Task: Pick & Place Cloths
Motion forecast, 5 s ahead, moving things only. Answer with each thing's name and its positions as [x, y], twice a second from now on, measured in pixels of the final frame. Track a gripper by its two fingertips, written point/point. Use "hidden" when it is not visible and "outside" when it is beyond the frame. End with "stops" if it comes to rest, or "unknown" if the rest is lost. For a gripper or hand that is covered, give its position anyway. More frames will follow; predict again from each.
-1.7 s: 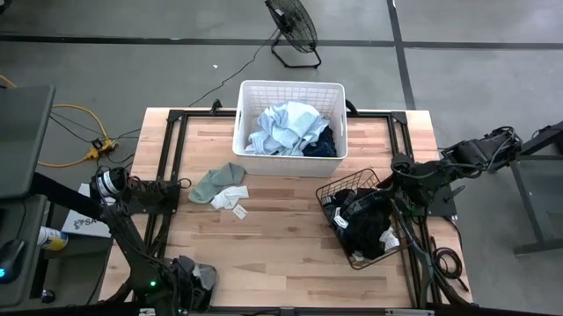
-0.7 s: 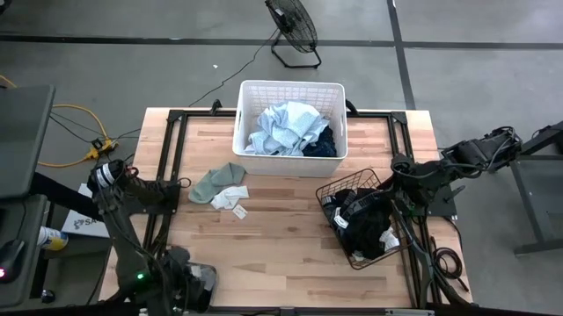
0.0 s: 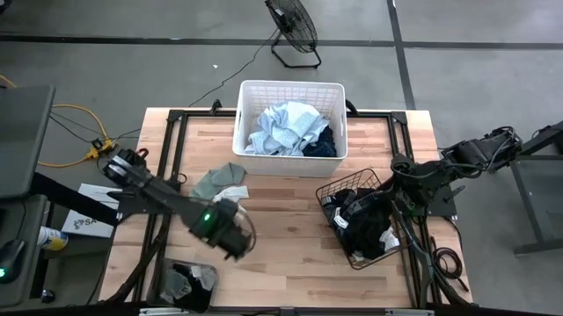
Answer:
white sock with tag: [230, 199] hidden hidden hidden hidden hidden hidden [229, 232] [205, 267] [191, 286] [190, 286]
robot's left gripper: [219, 227]/[232, 233] [231, 197]/[245, 198] [225, 196]/[238, 195] [222, 195]/[234, 192] [227, 200]/[235, 197] [233, 204]/[234, 204] [239, 209]/[239, 209] [227, 231]/[227, 231] [202, 264]/[202, 264] [181, 286]/[181, 286] [183, 286]/[183, 287]

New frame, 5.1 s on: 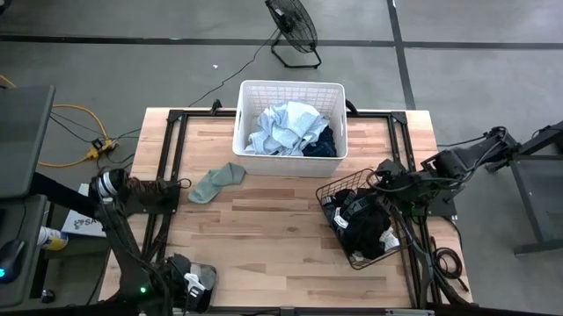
robot's left gripper: [182, 285]/[182, 285] [190, 284]/[191, 284] [186, 283]/[194, 287] [185, 263]/[200, 271] [204, 211]/[220, 216] [205, 195]/[220, 192] [209, 182]/[222, 176] [210, 184]/[222, 178] [211, 188]/[219, 185] [215, 187]/[216, 187] [218, 182]/[219, 182]

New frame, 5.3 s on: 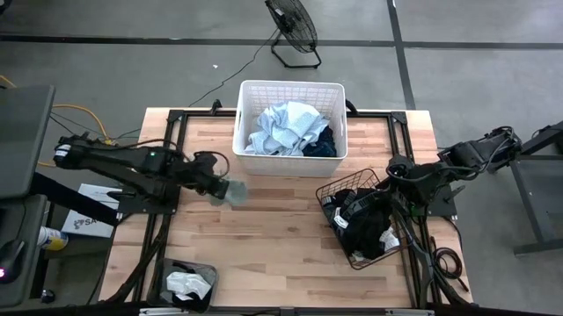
gray-green sock: [229, 192] [223, 218] [209, 253] [194, 283] [191, 285] [192, 284] [193, 284] [194, 284] [194, 284] [201, 281] [206, 277]
small gray bin of socks: [183, 285] [183, 285] [183, 285] [183, 285] [183, 285] [183, 285] [183, 285] [183, 285] [184, 285] [192, 282] [199, 278]
robot's left gripper: [224, 186]/[224, 186] [216, 212]/[217, 213] [204, 246]/[205, 247] [187, 277]/[187, 278] [181, 282]/[182, 283] [186, 276]/[187, 276] [194, 271]/[195, 271] [197, 272]/[198, 272] [198, 272]/[199, 273] [206, 269]/[207, 269] [215, 263]/[216, 264]
robot's right gripper: [374, 194]/[375, 188] [374, 194]/[375, 188] [374, 195]/[375, 189] [374, 195]/[375, 189] [372, 195]/[374, 189] [372, 178]/[370, 172] [374, 180]/[370, 173] [390, 164]/[386, 158] [385, 179]/[380, 172] [366, 195]/[362, 188] [360, 194]/[358, 187]

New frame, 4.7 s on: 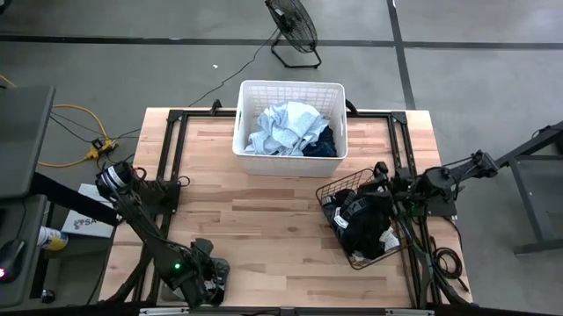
robot's left gripper: [210, 267]/[211, 267] [213, 262]/[218, 263] [210, 266]/[220, 270] [229, 258]/[237, 265] [244, 225]/[253, 232] [220, 240]/[230, 245] [212, 250]/[222, 255] [210, 262]/[220, 267] [195, 278]/[205, 283] [191, 277]/[202, 281] [182, 274]/[194, 279]

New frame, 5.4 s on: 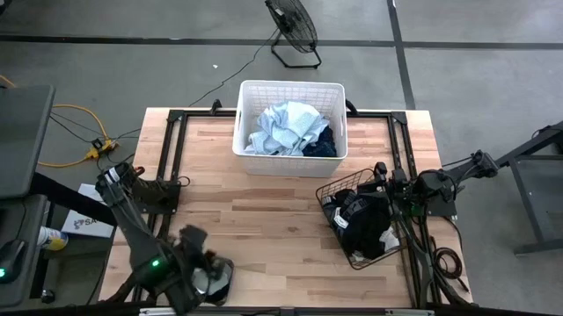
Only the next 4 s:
robot's left gripper: [201, 249]/[213, 254] [261, 198]/[270, 207] [300, 166]/[304, 177] [304, 164]/[304, 177] [262, 169]/[261, 182] [239, 175]/[238, 187] [229, 175]/[227, 188] [228, 175]/[227, 188] [231, 182]/[229, 194]

